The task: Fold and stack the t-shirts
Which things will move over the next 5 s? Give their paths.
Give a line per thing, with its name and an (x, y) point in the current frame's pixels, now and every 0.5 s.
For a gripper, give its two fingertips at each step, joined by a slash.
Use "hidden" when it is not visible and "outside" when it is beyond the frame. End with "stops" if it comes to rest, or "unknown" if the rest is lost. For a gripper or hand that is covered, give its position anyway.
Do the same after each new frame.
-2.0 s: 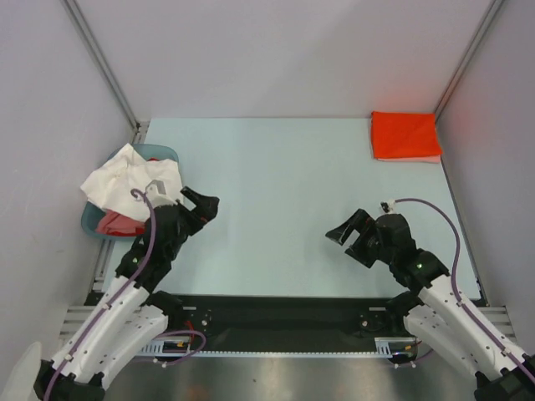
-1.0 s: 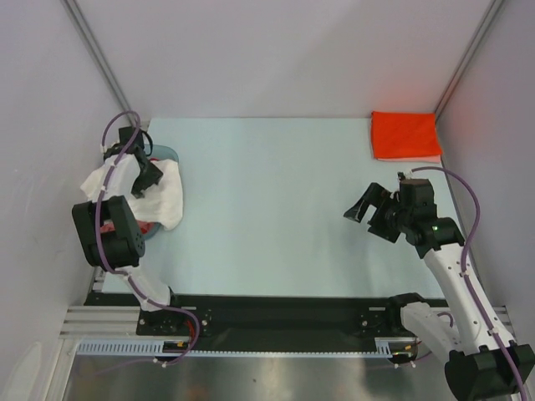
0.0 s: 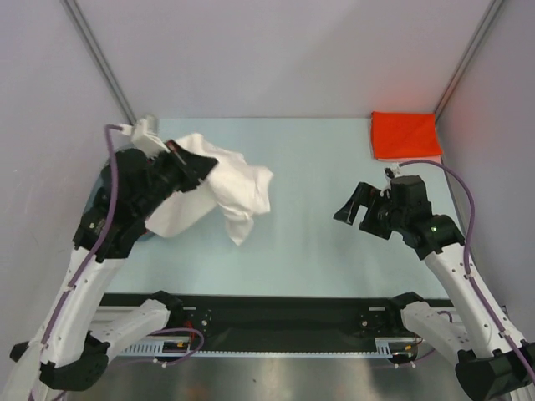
white t-shirt with black print: (212, 187) (249, 252) (249, 252) (249, 252) (249, 252) (249, 252) (249, 252) (254, 240) (273, 194) (287, 192) (274, 186)
robot's left gripper: (216, 159)/(217, 159) (246, 214)/(260, 215) (219, 231)/(236, 231) (238, 229)/(252, 231) (244, 229)/(252, 231) (245, 224)/(254, 227) (244, 223)/(251, 225) (241, 211)/(241, 211) (220, 135)/(220, 135) (184, 97)/(184, 97) (168, 84)/(168, 84)
robot's right gripper: (335, 216)/(359, 226) (317, 239)/(332, 246) (300, 255)/(314, 260) (279, 219)/(293, 224) (279, 218)/(291, 222) (282, 224)/(287, 225) (290, 226)/(290, 226) (304, 223)/(304, 223) (345, 193)/(345, 193) (407, 189)/(407, 189) (397, 191)/(397, 191)

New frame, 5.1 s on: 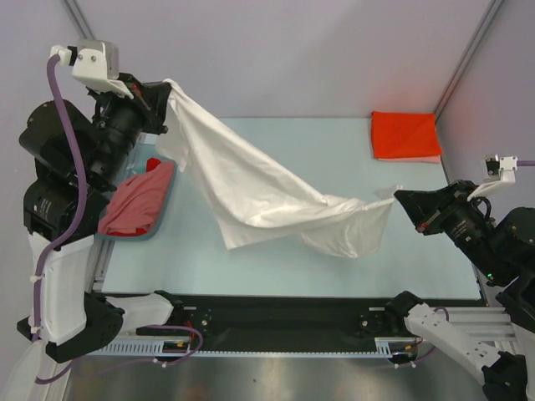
white t-shirt with black print: (272, 185) (305, 175) (293, 204) (325, 232) (322, 232) (300, 237) (298, 237) (298, 237) (297, 237) (294, 236) (290, 235)
robot's left gripper: (171, 81)/(171, 81) (224, 88)/(224, 88) (210, 121)/(210, 121) (218, 180)/(218, 180) (220, 207)/(234, 206) (241, 211)/(258, 216) (295, 242)/(305, 245) (294, 251)/(308, 254) (296, 256)/(302, 257) (290, 246)/(290, 246) (289, 245)/(290, 246)
robot's right gripper: (397, 188)/(397, 188) (384, 164)/(384, 164) (364, 208)/(364, 208) (432, 203)/(432, 203) (337, 89)/(337, 89) (334, 153)/(354, 160) (327, 229)/(334, 232) (319, 237)/(325, 239) (315, 246)/(322, 248) (304, 244)/(316, 246) (305, 242)/(305, 242)

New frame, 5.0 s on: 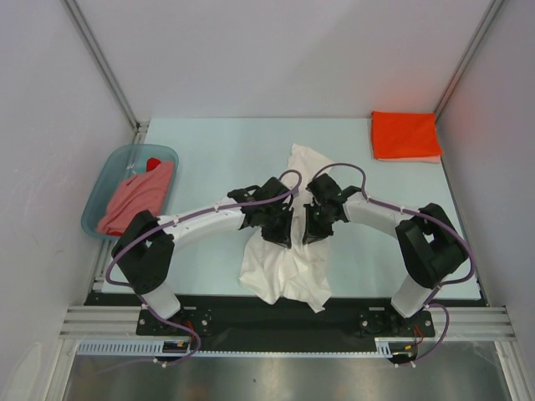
white t-shirt with black print: (290, 235) (290, 235) (297, 233) (295, 225) (293, 209) (287, 195) (280, 181) (266, 173) (255, 185) (273, 201) (295, 202)
robot's left gripper: (289, 245)/(290, 246) (290, 246)/(290, 246) (265, 215)/(265, 215) (217, 164)/(217, 164) (212, 117)/(212, 117) (210, 108)/(210, 108) (201, 100)/(201, 100) (127, 81)/(127, 81) (99, 109)/(99, 109) (166, 108)/(166, 108) (204, 108)/(219, 110)
robot's right gripper: (305, 242)/(305, 242) (306, 240)/(306, 240) (344, 226)/(344, 226) (370, 207)/(370, 207) (379, 192)/(379, 192) (376, 186)/(376, 186) (378, 179)/(378, 179) (389, 169)/(389, 169) (400, 164)/(400, 164) (395, 161)/(395, 161) (385, 152)/(387, 153)

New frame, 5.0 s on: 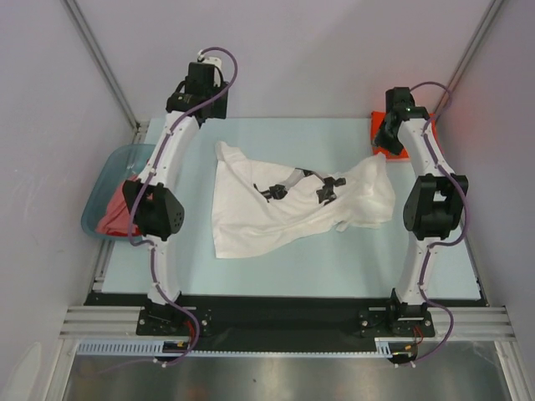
robot's left gripper: (198, 108)/(219, 111) (209, 196)/(227, 196) (210, 276)/(220, 265) (213, 271)/(219, 260) (217, 261)/(222, 251) (216, 253)/(217, 251) (222, 252)/(224, 249) (220, 230)/(220, 230) stops
robot's right gripper: (380, 150)/(390, 155) (362, 188)/(380, 194) (345, 216)/(364, 222) (350, 218)/(369, 224) (352, 218)/(370, 223) (351, 218)/(369, 224) (349, 218)/(368, 224) (348, 223)/(366, 229) (360, 231)/(375, 240) (369, 236)/(374, 240) (374, 228)/(382, 236)

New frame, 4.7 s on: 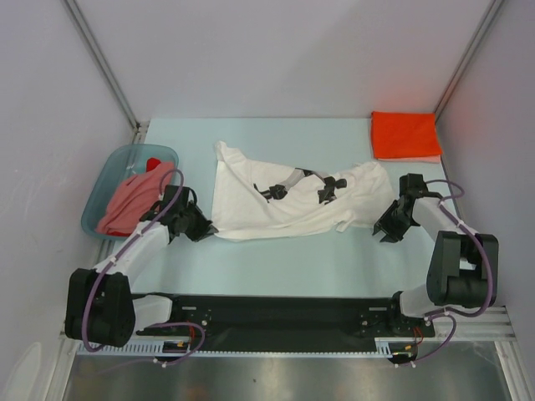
white t-shirt with black print: (297, 197) (297, 197) (297, 197) (297, 197) (302, 191) (311, 180) (306, 188) (307, 188) (321, 150) (323, 115) (326, 127)
robot's left gripper: (216, 230)/(216, 230) (217, 232)/(217, 232) (215, 232)/(215, 232) (216, 232)/(216, 232) (214, 215)/(214, 215) (199, 159)/(199, 159) (192, 207)/(192, 207) (208, 241)/(208, 241) (192, 88)/(192, 88) (160, 59)/(160, 59) (145, 60)/(145, 60)
robot's right gripper: (375, 234)/(381, 239) (375, 226)/(383, 233) (377, 223)/(383, 229) (378, 223)/(379, 225) (389, 202)/(389, 202) (423, 121)/(423, 121) (433, 139)/(433, 139) (423, 143)/(423, 143) (466, 56)/(466, 56) (527, 8)/(527, 8) (515, 3)/(515, 3)

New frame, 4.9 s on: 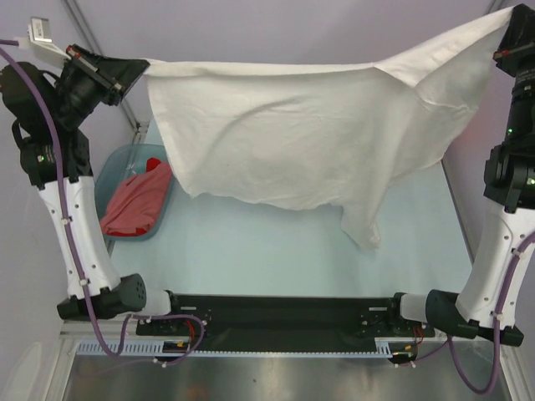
white t-shirt with black print: (328, 127) (311, 124) (324, 145) (350, 196) (332, 213) (328, 219) stops
robot's left gripper: (145, 61)/(145, 61) (141, 63)/(141, 63) (170, 107)/(170, 107) (231, 255)/(231, 255) (256, 296)/(260, 294) (263, 294)/(272, 288) (306, 302)/(313, 305) (299, 310)/(311, 314) (309, 300)/(320, 307) (299, 304)/(310, 313) (306, 305)/(309, 308)
robot's right gripper: (523, 5)/(523, 5) (503, 6)/(503, 6) (494, 35)/(494, 35) (434, 102)/(434, 102) (426, 109)/(426, 109) (426, 118)/(426, 118) (424, 123)/(424, 123) stops

